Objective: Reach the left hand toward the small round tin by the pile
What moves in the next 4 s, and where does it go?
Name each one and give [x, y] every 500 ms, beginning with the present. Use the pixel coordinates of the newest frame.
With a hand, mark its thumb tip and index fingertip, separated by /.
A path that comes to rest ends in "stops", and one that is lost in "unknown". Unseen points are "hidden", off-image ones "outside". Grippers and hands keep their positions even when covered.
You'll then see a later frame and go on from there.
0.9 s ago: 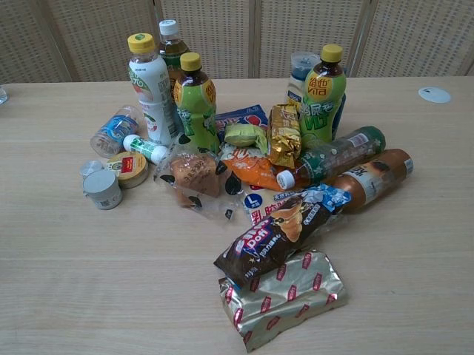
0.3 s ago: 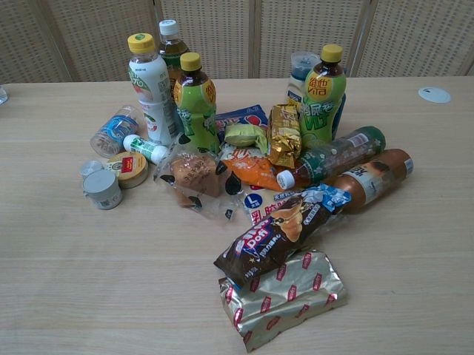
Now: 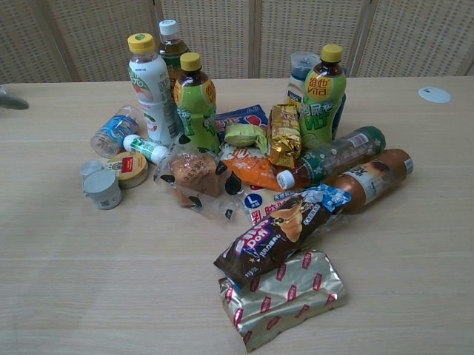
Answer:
small grey foil-lidded cup: [103, 189] [103, 189] [103, 189] [102, 190] [101, 191] [94, 200] [93, 176] [80, 113] [73, 79]
round yellow tin with red label: [127, 170] [127, 170] [126, 170] [126, 171] [125, 171] [120, 180] stops
left robot hand: [0, 181]/[28, 106] [40, 211]/[95, 138] [76, 221]/[125, 156] [84, 221]/[123, 169] [91, 219]/[122, 178] [92, 220]/[109, 188] [93, 197]/[107, 164] [83, 139]/[97, 99] [77, 108]/[92, 64]

